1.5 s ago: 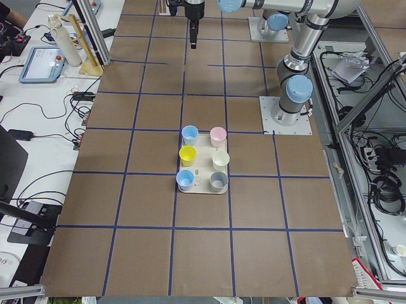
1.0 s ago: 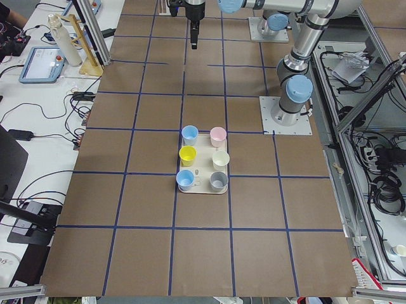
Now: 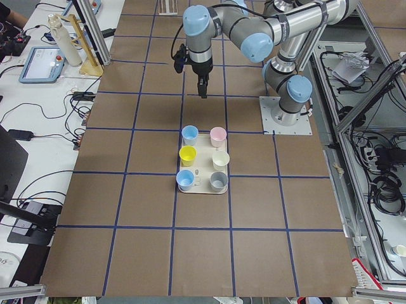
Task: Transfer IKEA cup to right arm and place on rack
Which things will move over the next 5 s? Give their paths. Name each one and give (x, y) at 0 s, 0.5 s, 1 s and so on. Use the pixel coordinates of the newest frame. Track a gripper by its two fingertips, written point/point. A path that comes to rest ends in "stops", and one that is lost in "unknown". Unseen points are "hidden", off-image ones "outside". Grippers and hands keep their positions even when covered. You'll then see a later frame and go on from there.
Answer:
cream plastic cup: (221, 160) (221, 160) (221, 160) (221, 160) (221, 160) (221, 160) (221, 160) (219, 158) (219, 145) (219, 127) hidden
robot's left gripper: (205, 100)/(207, 83) (208, 137)/(214, 119) (205, 158)/(214, 141) (204, 169)/(214, 153) (205, 170)/(216, 154) (208, 171)/(218, 156) (211, 170)/(217, 160) (215, 164)/(215, 163) (216, 161)/(216, 161) (214, 137)/(214, 137) (206, 87)/(206, 87)

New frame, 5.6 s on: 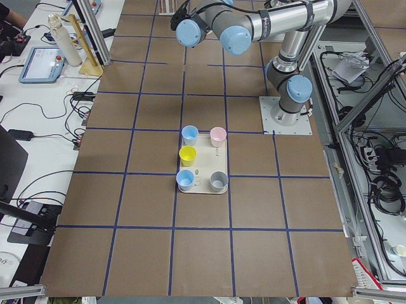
robot's left gripper: (202, 36)/(202, 36) (199, 14)/(200, 13) outside outside outside outside outside outside outside (195, 1)/outside (197, 18)/outside

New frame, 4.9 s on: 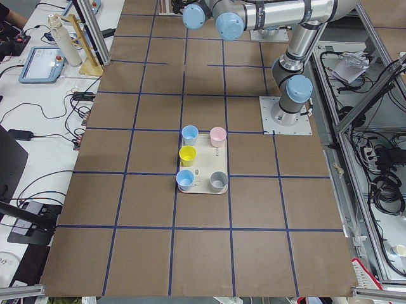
robot's left gripper: (197, 14)/outside (193, 39)/(197, 20) (184, 54)/(187, 39) (188, 46)/(190, 34) (192, 53)/(194, 40) (192, 51)/(194, 37) (193, 46)/(195, 34) (193, 48)/(194, 35) stops

